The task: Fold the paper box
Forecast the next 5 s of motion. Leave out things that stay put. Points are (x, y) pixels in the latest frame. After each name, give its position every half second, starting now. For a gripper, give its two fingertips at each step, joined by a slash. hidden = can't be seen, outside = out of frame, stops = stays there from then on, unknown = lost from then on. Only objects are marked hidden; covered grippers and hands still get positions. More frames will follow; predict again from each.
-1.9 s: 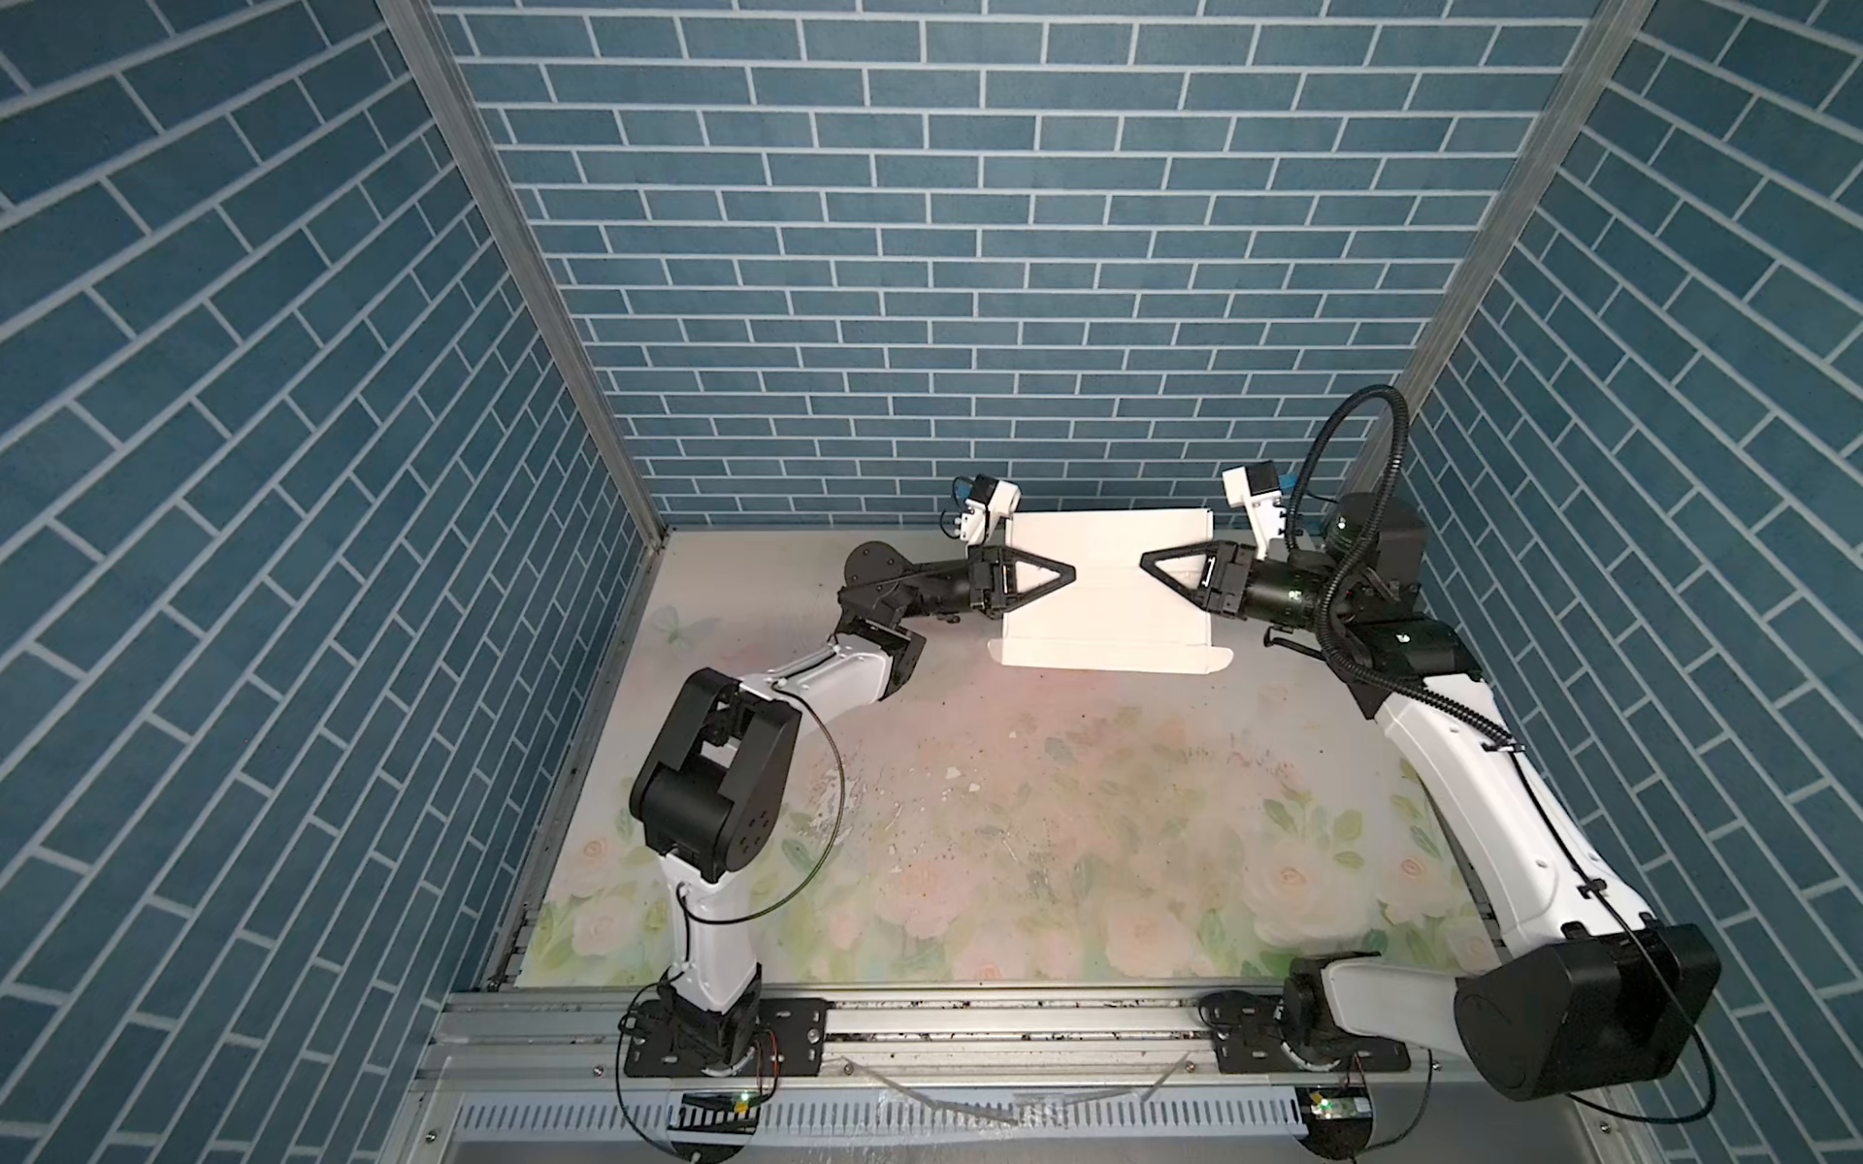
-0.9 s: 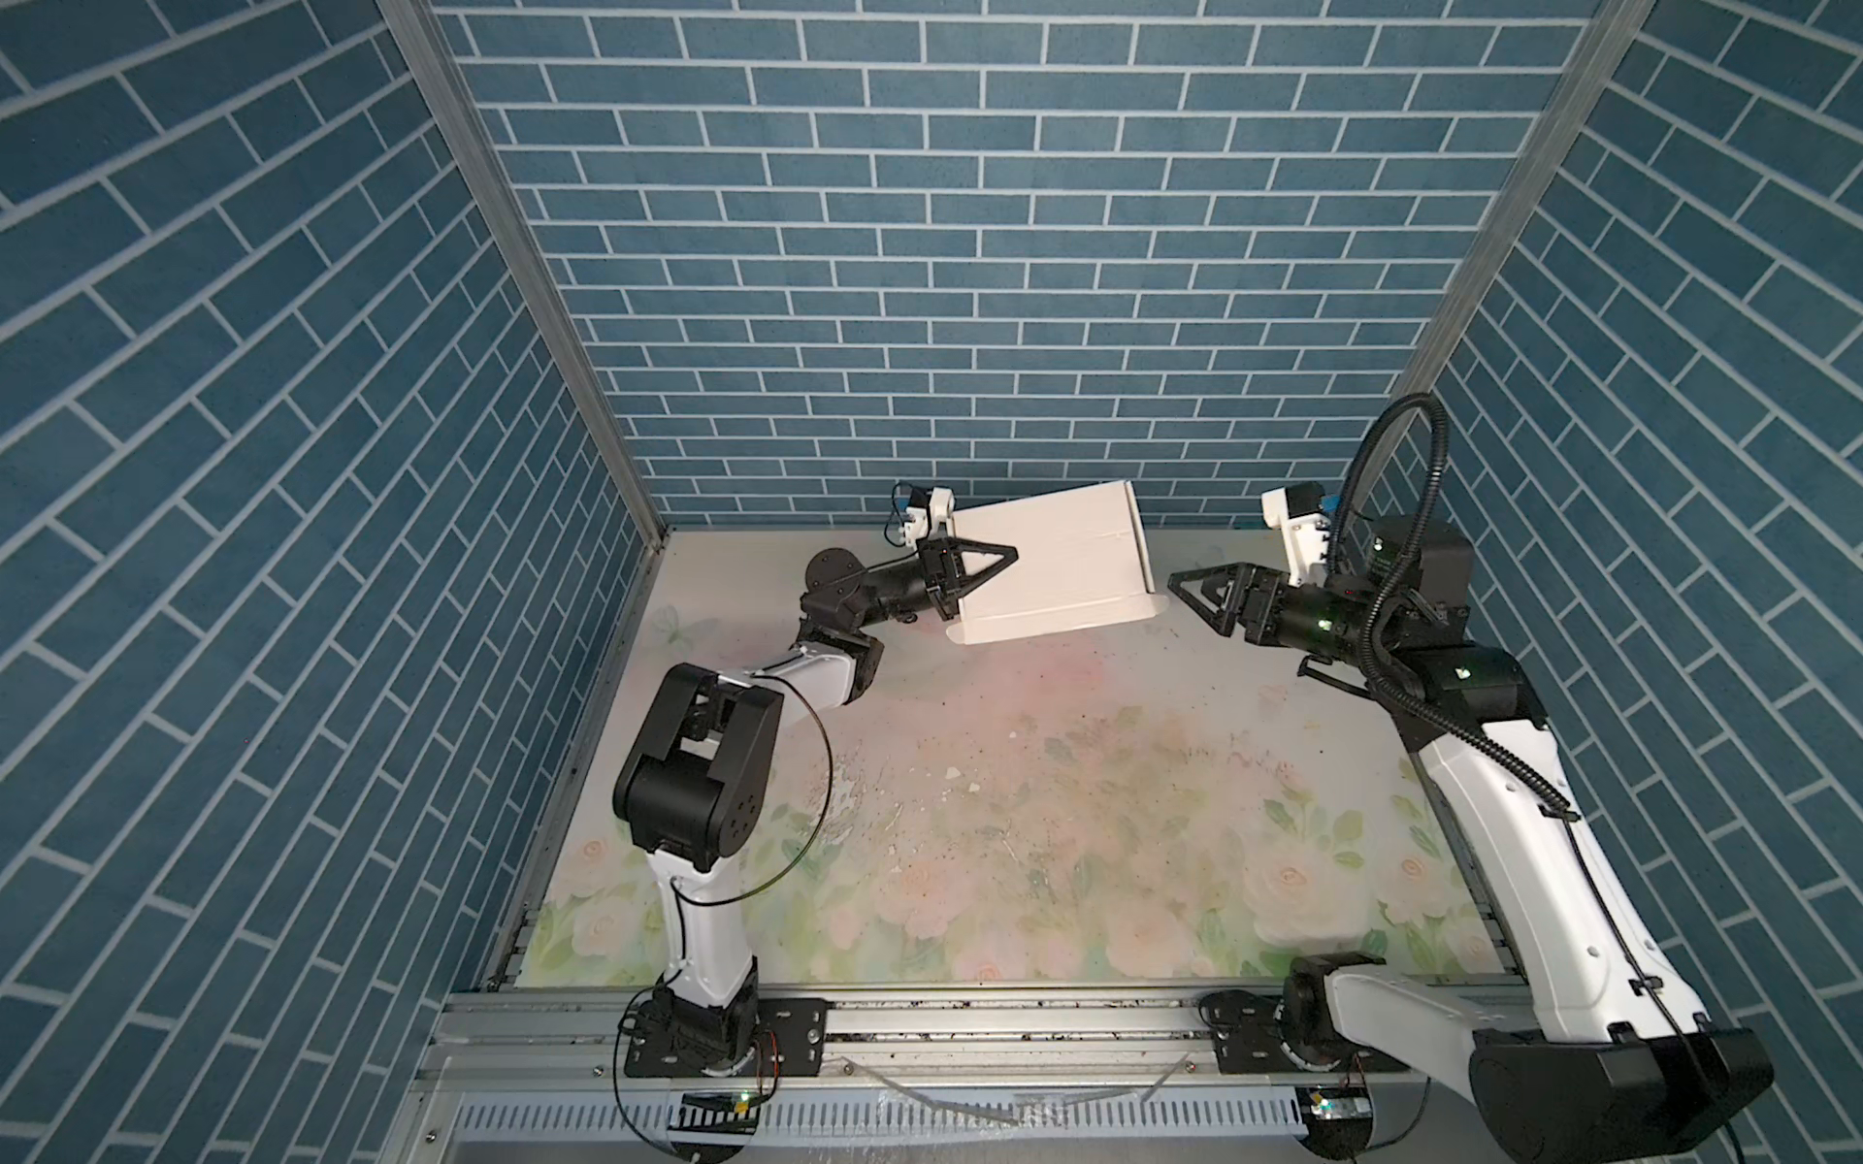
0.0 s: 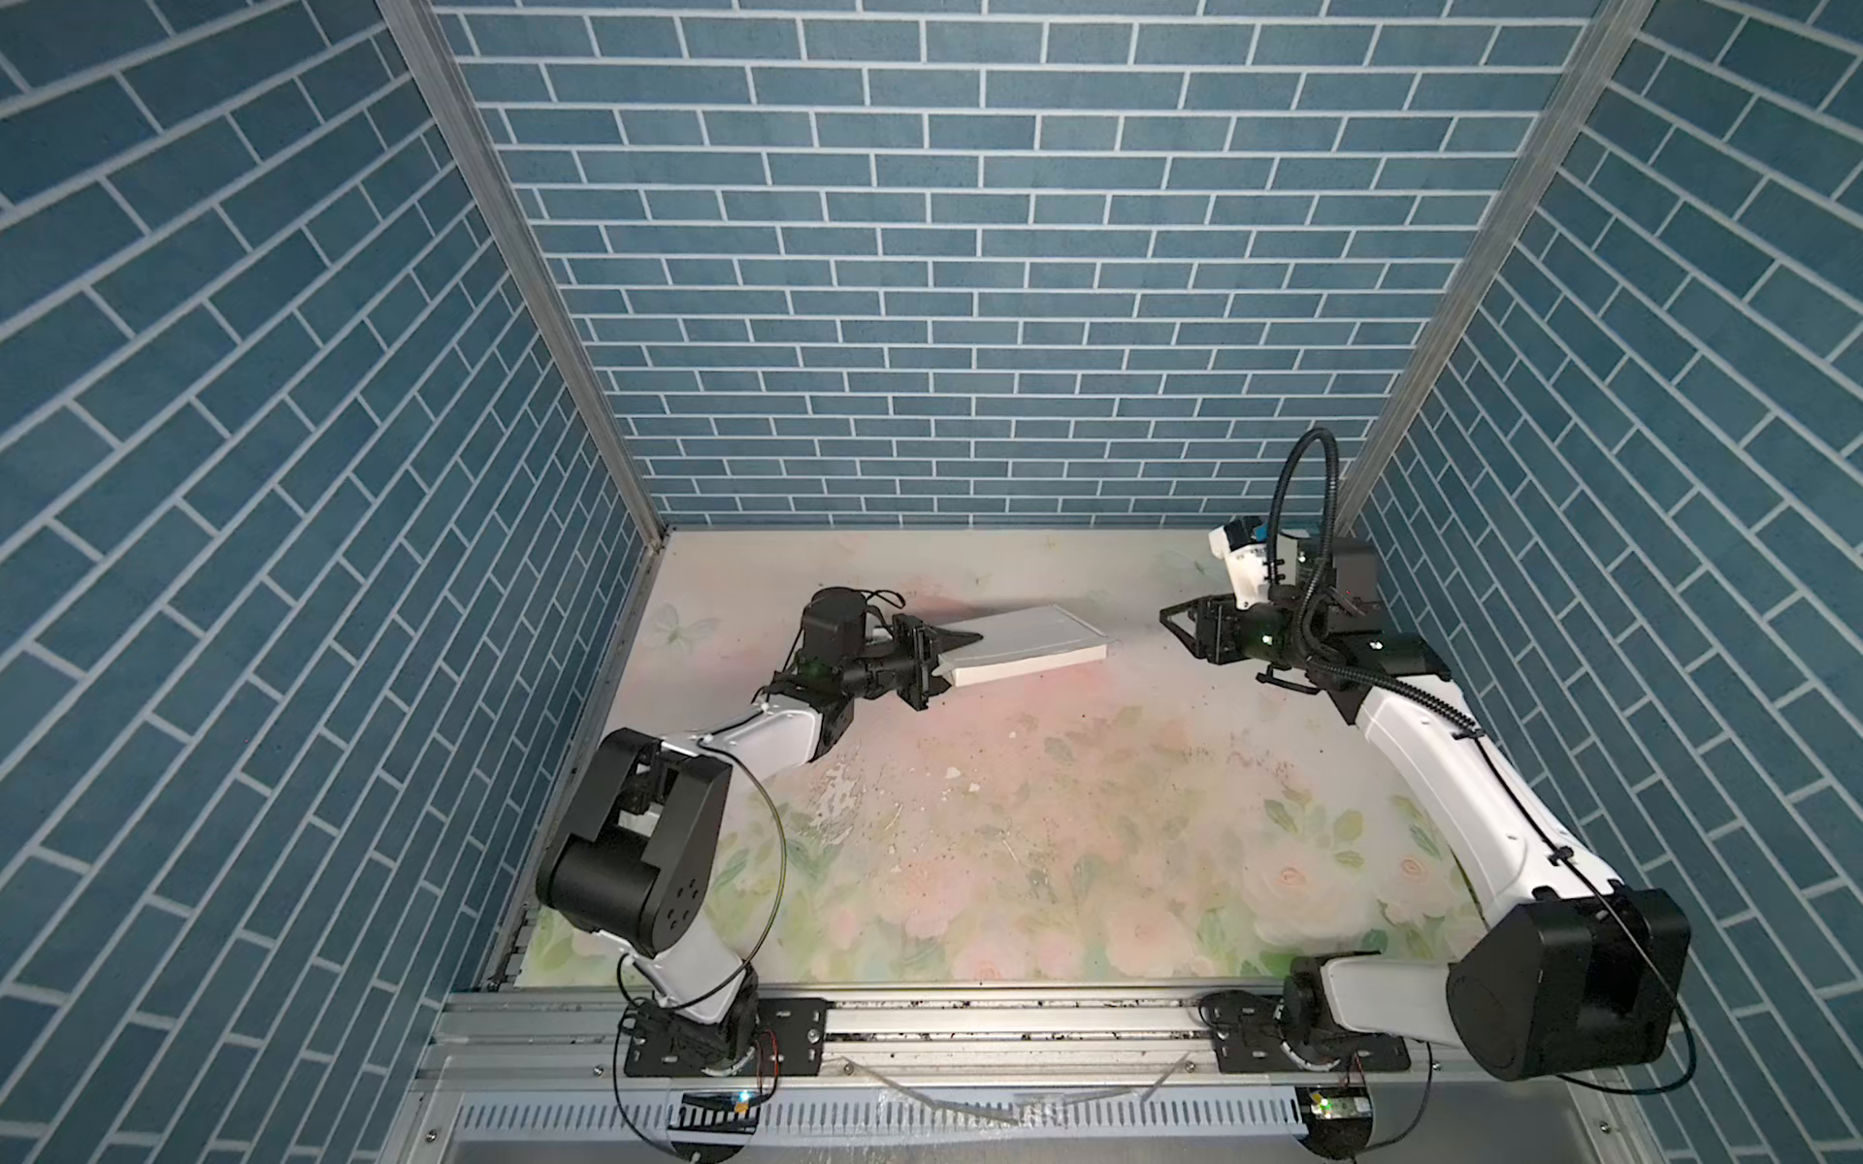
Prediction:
white paper box: (1019, 643) (1007, 672) (1010, 670) (1006, 682) (1000, 695) (996, 693) (995, 692) (994, 688) stops
robot's left gripper: (980, 654)/(979, 637) (974, 683)/(972, 664) (971, 687)/(973, 668) (953, 691)/(958, 672) (951, 697)/(957, 678) (951, 686)/(958, 667) stops
robot's right gripper: (1163, 615)/(1189, 611) (1135, 677)/(1159, 658) (1103, 728)/(1120, 692) (1094, 732)/(1113, 692) (1074, 728)/(1089, 686) (1075, 754)/(1088, 709) (1049, 740)/(1062, 697) (1030, 724)/(1041, 687) stops

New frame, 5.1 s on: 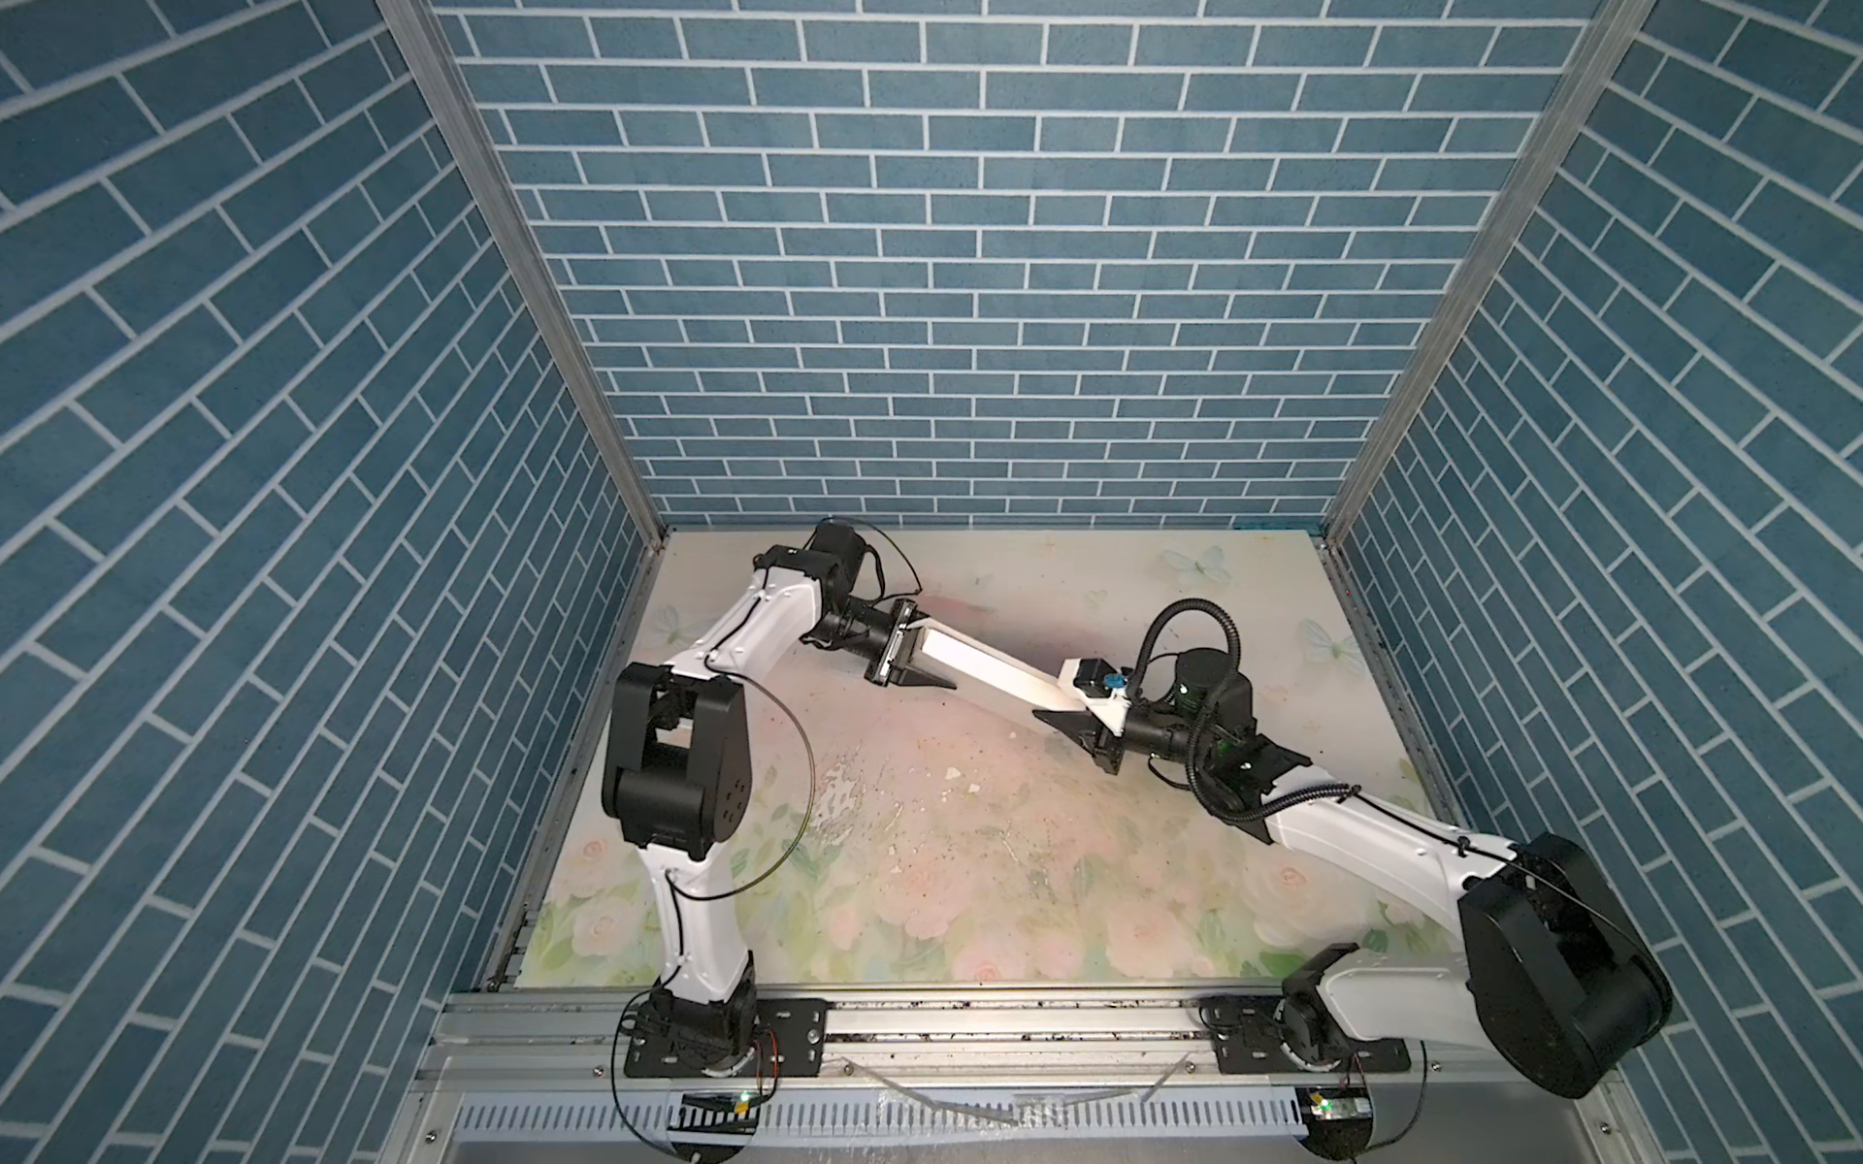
white paper box: (998, 672) (998, 681) (1001, 719) (986, 747) (981, 771) stops
robot's left gripper: (954, 682)/(966, 651) (913, 677)/(929, 643) (776, 605)/(794, 579) (816, 613)/(840, 597) (880, 676)/(906, 677) (883, 703)/(909, 708) (884, 714)/(908, 719) (885, 727)/(904, 731) stops
robot's right gripper: (1034, 713)/(1041, 694) (1041, 717)/(1048, 699) (1047, 749)/(1054, 731) (1034, 772)/(1039, 754) (1027, 790)/(1031, 773) stops

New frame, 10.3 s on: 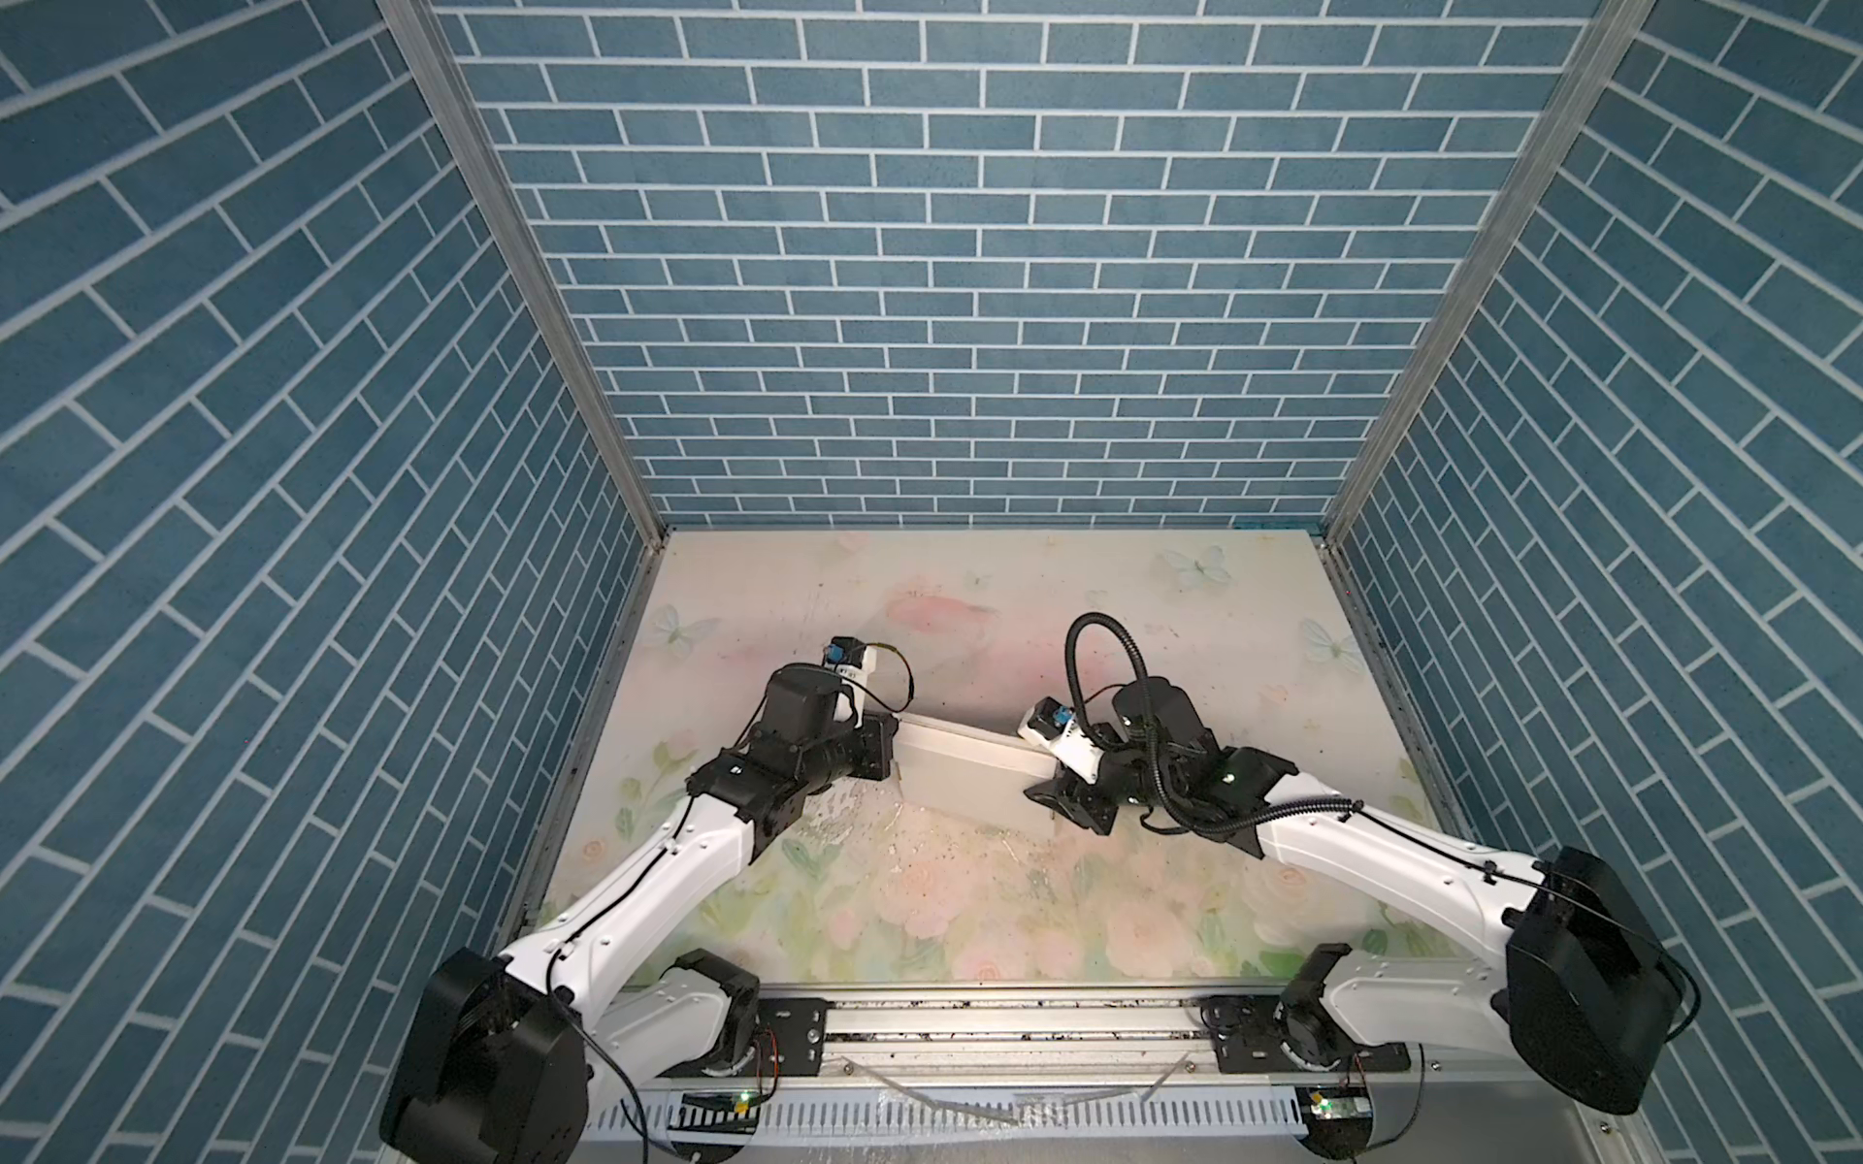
robot's right gripper: (1026, 795)/(1039, 765) (1038, 786)/(1052, 753) (1078, 768)/(1091, 751) (1112, 768)/(1113, 767) (1094, 769)/(1095, 769) (1075, 778)/(1076, 777) (1070, 776)/(1070, 776) (1067, 759)/(1067, 759) (1069, 742)/(1080, 740) (1064, 755)/(1076, 754) (1068, 768)/(1079, 768)

